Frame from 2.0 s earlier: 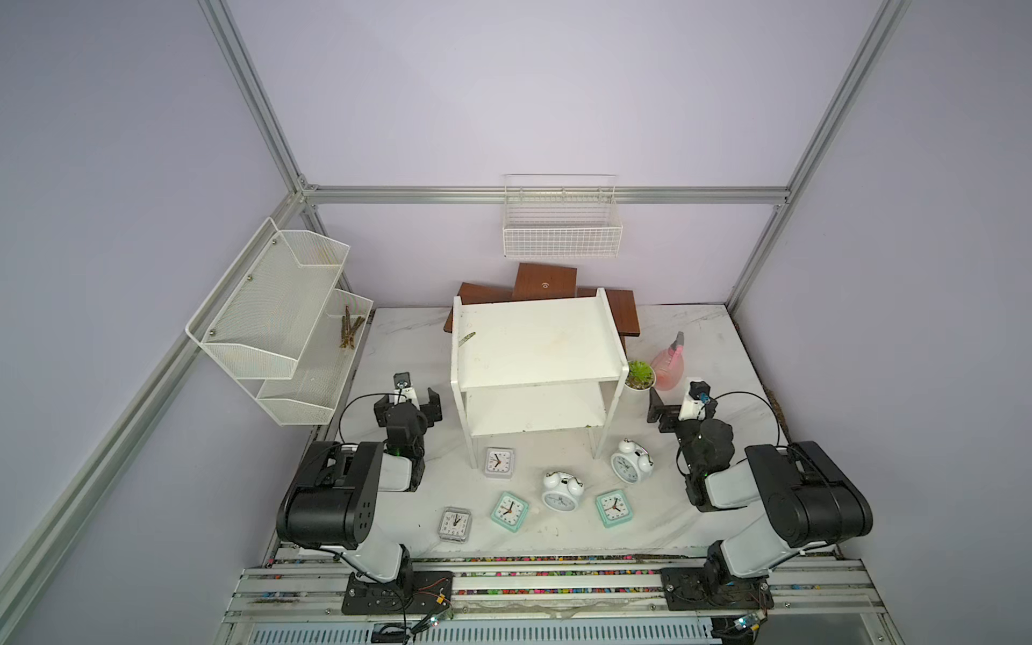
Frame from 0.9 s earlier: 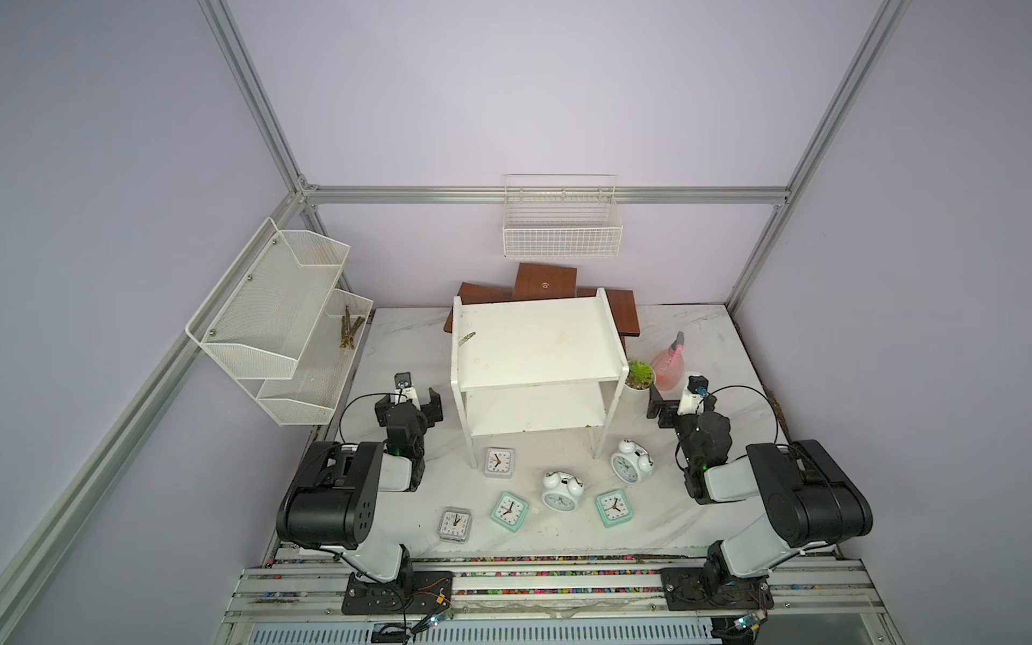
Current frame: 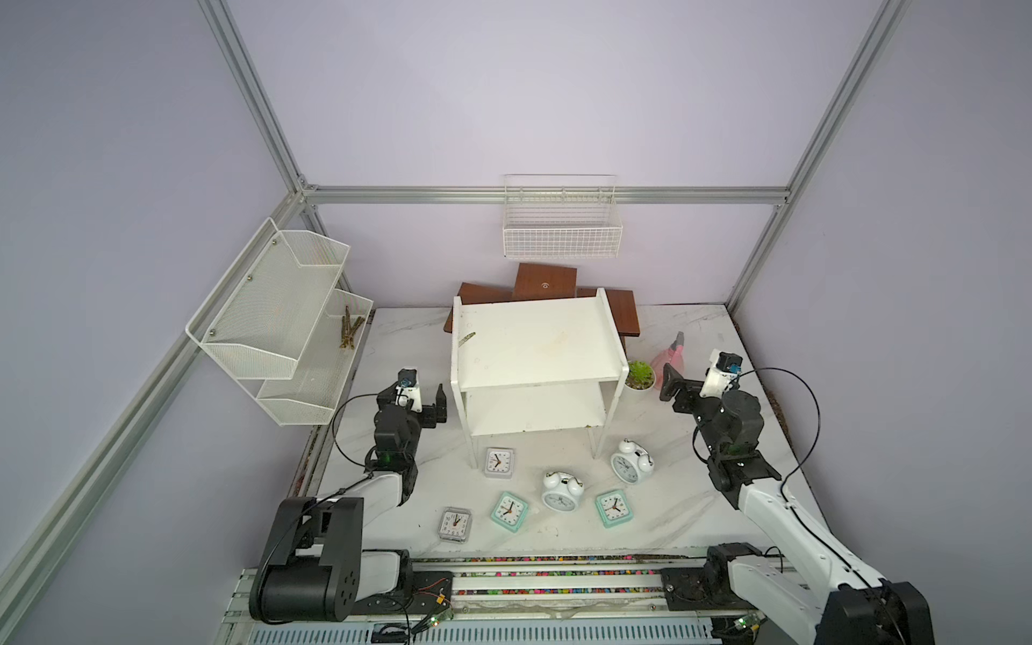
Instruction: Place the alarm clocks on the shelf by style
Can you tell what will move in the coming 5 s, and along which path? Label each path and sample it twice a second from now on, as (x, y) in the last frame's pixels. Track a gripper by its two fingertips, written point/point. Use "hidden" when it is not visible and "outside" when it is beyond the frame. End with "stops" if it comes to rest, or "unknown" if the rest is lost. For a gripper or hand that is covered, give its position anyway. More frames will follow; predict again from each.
mint square alarm clock: (613, 508) (613, 508) (613, 508) (613, 508) (615, 513) (618, 514) hidden hidden hidden (525, 474) (520, 473)
white two-tier shelf: (537, 374) (537, 374) (537, 374) (537, 374) (537, 374) (537, 374) (539, 373) (550, 370) (561, 366) (569, 366) (571, 368)
robot's left gripper: (399, 383)/(440, 386) (408, 386)/(446, 399) (424, 403)/(454, 427) (435, 423)/(461, 452) (437, 426)/(462, 456) (438, 428)/(462, 457) (438, 432)/(463, 461) (443, 425)/(467, 455) (478, 424)/(499, 453) (504, 438)/(522, 456) (512, 446)/(528, 467)
robot's right gripper: (665, 366)/(706, 371) (633, 409)/(673, 414) (606, 457)/(648, 458) (596, 478)/(638, 477) (606, 486)/(648, 485) (600, 511)/(636, 508) (602, 514)/(629, 509) (582, 486)/(608, 478) (535, 490)/(552, 463) (515, 491)/(528, 460) (507, 484)/(521, 452)

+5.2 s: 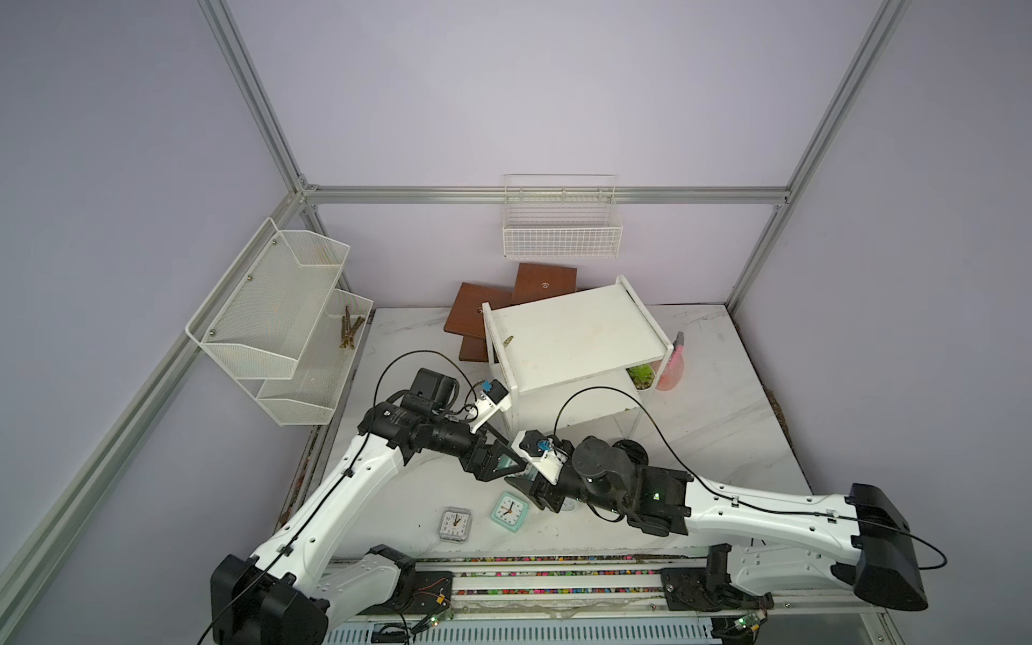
robot's left gripper: (510, 447)/(525, 468) (504, 447)/(518, 473) (506, 453)/(514, 470) (505, 456)/(512, 468) (498, 461)/(502, 471) (496, 467)/(500, 479) (502, 462)/(505, 474) (505, 460)/(507, 472) (503, 460)/(506, 473) (503, 461)/(506, 475) (499, 447)/(510, 494)
robot's right gripper: (506, 478)/(522, 448) (499, 475)/(516, 446) (496, 473)/(514, 444) (495, 474)/(515, 440) (506, 481)/(531, 442) (522, 477)/(545, 450) (516, 465)/(537, 461) (501, 466)/(517, 476) (496, 456)/(516, 469) (499, 454)/(517, 463) (518, 447)/(542, 446)

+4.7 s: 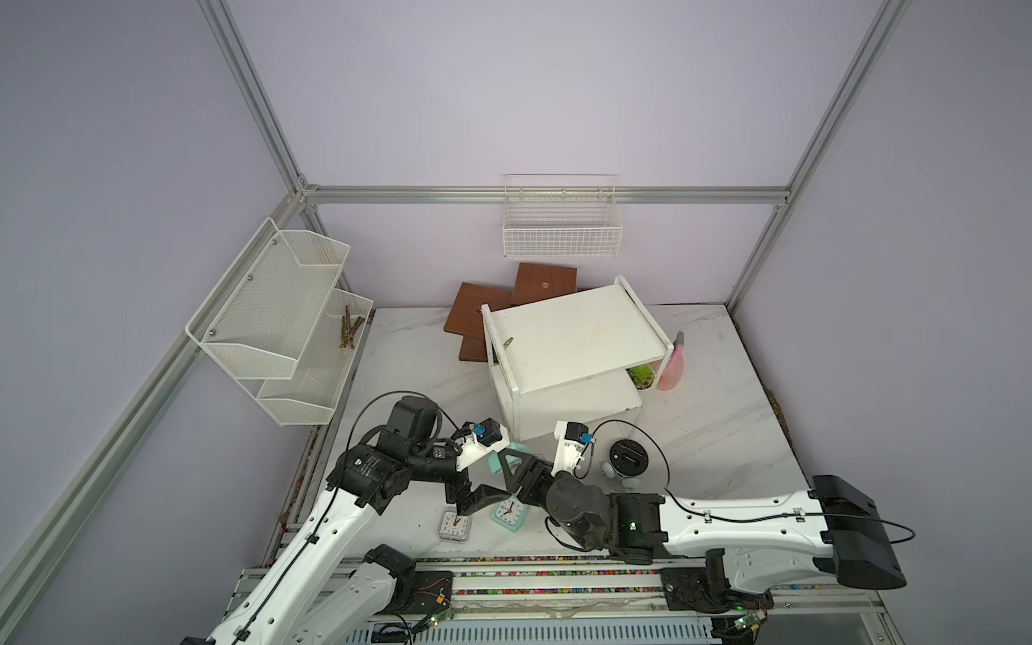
mint square alarm clock: (508, 461) (530, 448) (539, 432) (535, 420) (533, 413) stops
robot's left gripper: (500, 448)/(510, 494) (496, 444)/(509, 492) (493, 443)/(508, 489) (489, 443)/(506, 490) (487, 447)/(504, 493) (486, 447)/(504, 493) (485, 450)/(501, 497) (466, 463)/(473, 511) (458, 485)/(454, 534) (459, 499)/(451, 546) (458, 505)/(450, 547)
robot's right gripper: (501, 452)/(521, 459) (522, 443)/(550, 436) (524, 429)/(553, 420) (520, 414)/(550, 407) (520, 409)/(549, 402) (516, 410)/(557, 402) (523, 423)/(567, 411) (536, 467)/(571, 442) (527, 488)/(558, 459) stops

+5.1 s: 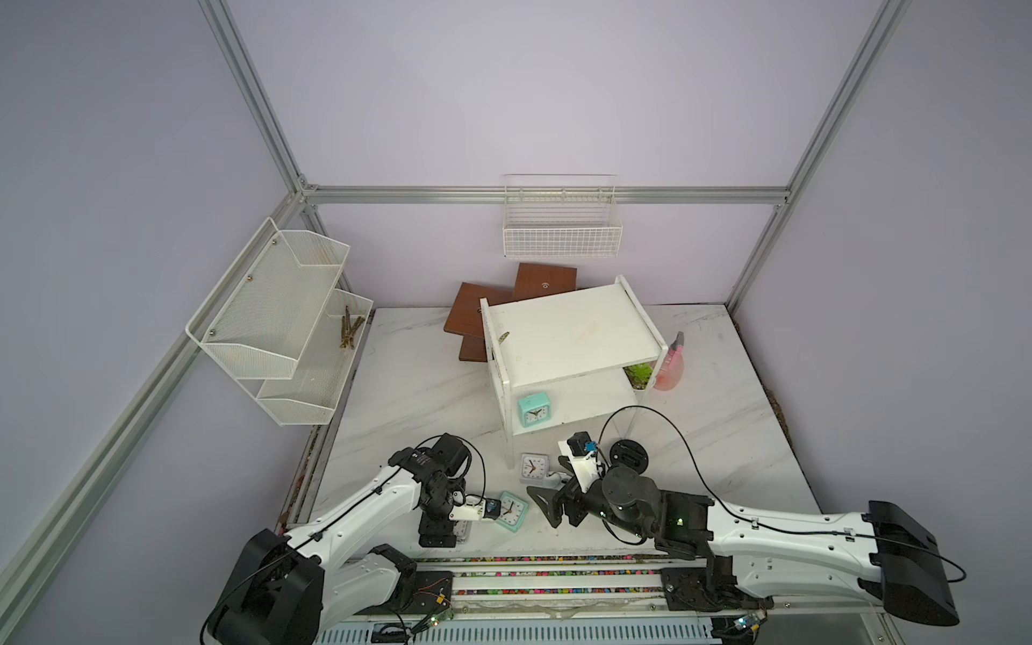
grey square alarm clock: (455, 524) (455, 521) (469, 495) (485, 474) (492, 475) (495, 476) (498, 476) (514, 479) (541, 481) (558, 482) (545, 481)
robot's left gripper: (458, 505)/(450, 546) (455, 509)/(450, 539) (467, 479)/(466, 509) (491, 456)/(492, 486) (493, 457)/(493, 488) (493, 457)/(493, 488) (492, 457)/(493, 488) (489, 449)/(495, 500) (504, 455)/(514, 512) (529, 465)/(534, 511) (532, 473)/(534, 504)
robot's right gripper: (528, 489)/(558, 460) (531, 485)/(561, 456) (533, 483)/(562, 462) (508, 486)/(527, 483) (496, 481)/(512, 480) (494, 477)/(507, 476) (496, 475)/(506, 474) (520, 485)/(528, 481) (556, 491)/(560, 480) (564, 495)/(563, 483) (549, 492)/(548, 480)

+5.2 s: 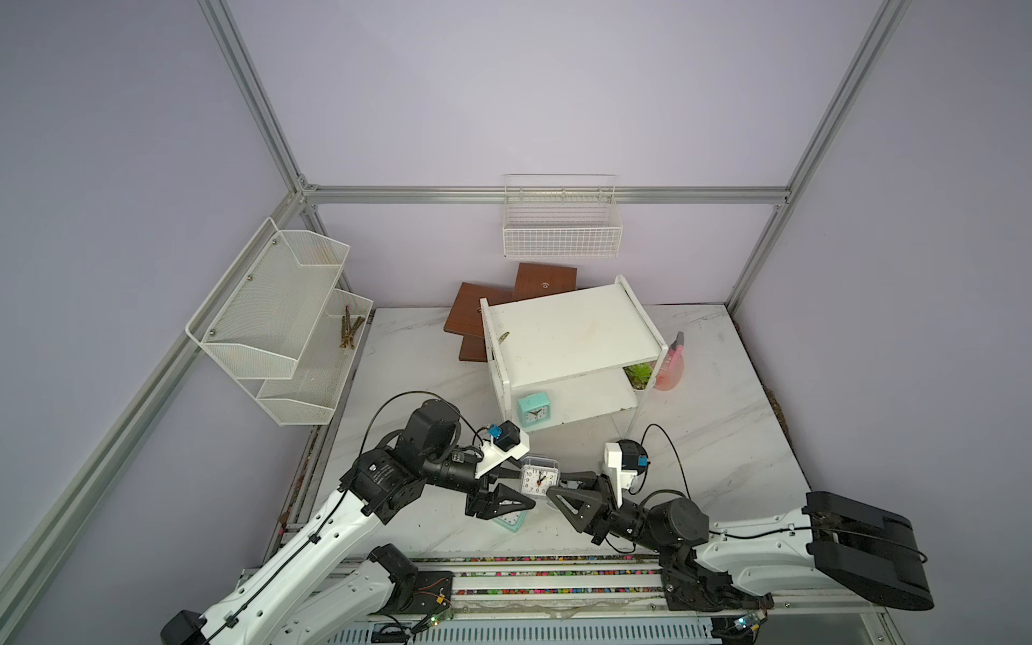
grey square alarm clock: (540, 481) (536, 481) (533, 474) (528, 462) (527, 460) (527, 461) (537, 458) (553, 453) (569, 448) (575, 429) (571, 415)
robot's left gripper: (533, 475)/(534, 503) (533, 482)/(534, 499) (529, 475)/(531, 490) (524, 460)/(528, 473) (524, 458)/(528, 472) (522, 460)/(527, 474) (521, 461)/(526, 474) (520, 456)/(527, 479) (516, 446)/(529, 489) stops
robot's right gripper: (548, 493)/(548, 481) (545, 494)/(546, 481) (549, 489)/(554, 467) (520, 463)/(549, 452) (508, 456)/(547, 446) (506, 453)/(543, 445) (509, 451)/(542, 445) (512, 452)/(543, 446) (547, 444)/(577, 438) (560, 417)/(589, 411) (556, 401)/(585, 396)

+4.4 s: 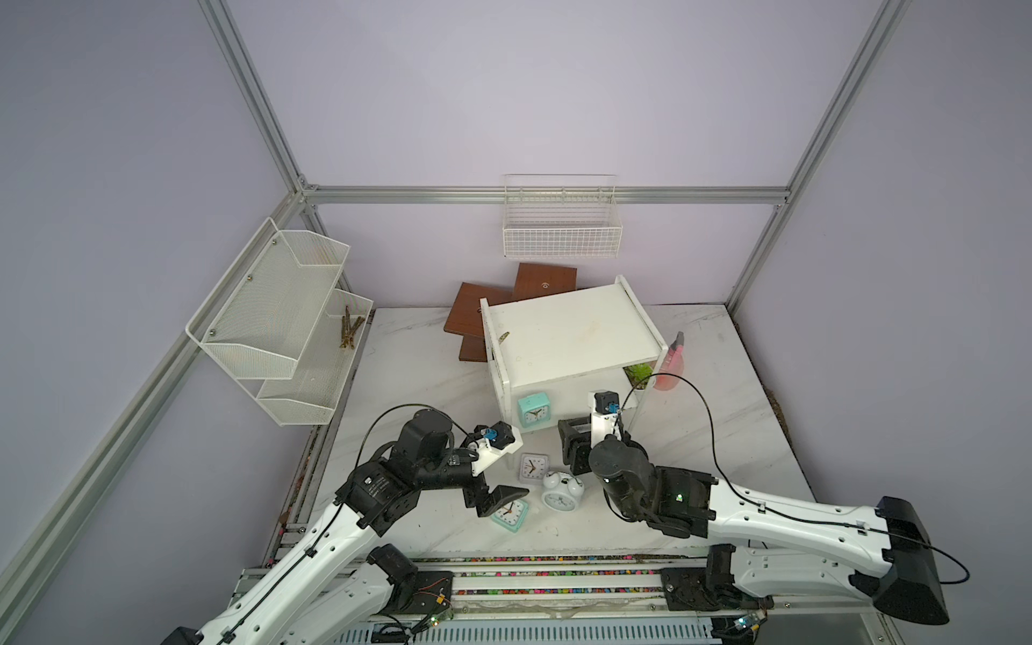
grey square alarm clock: (576, 432) (572, 419) (569, 405) (567, 399) (566, 396) (569, 400) stops
robot's right gripper: (561, 422)/(590, 416) (556, 405)/(585, 399) (553, 393)/(582, 388) (551, 384)/(579, 381) (553, 385)/(581, 382) (555, 389)/(583, 386) (555, 388)/(583, 385) (556, 391)/(584, 388) (558, 397)/(585, 393) stops

